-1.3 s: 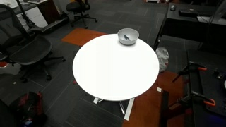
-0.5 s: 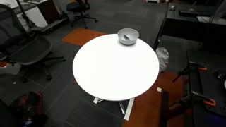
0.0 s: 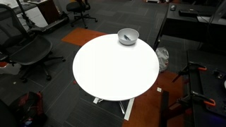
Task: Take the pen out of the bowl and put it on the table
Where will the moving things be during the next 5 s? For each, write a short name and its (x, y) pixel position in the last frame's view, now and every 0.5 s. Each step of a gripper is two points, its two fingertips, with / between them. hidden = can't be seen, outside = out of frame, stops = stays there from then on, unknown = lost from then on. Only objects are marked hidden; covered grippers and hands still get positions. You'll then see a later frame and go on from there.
gripper: outside (158, 2)/(147, 5) (150, 7)/(138, 9) (145, 11)/(134, 14) (141, 18)/(131, 21) (138, 23)/(128, 26) (136, 27)/(126, 30) (134, 30)/(125, 33) (133, 32)/(124, 35) (132, 34)/(123, 37) (131, 36)/(124, 39)

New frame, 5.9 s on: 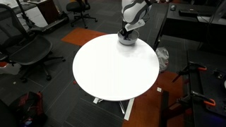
teal marker pen: (127, 38) (129, 33) (130, 28) (135, 31) (140, 37) (145, 45) (146, 50) (145, 55) (143, 58) stops
gripper: (127, 38)/(125, 38) (127, 30)/(126, 31) (128, 25)/(126, 26) (132, 27)/(130, 28) (141, 34)/(138, 34) (145, 42)/(142, 42) (144, 47)/(142, 48) (144, 51)/(141, 52) (144, 52)/(138, 53) (146, 48)/(134, 49) (147, 40)/(134, 41)

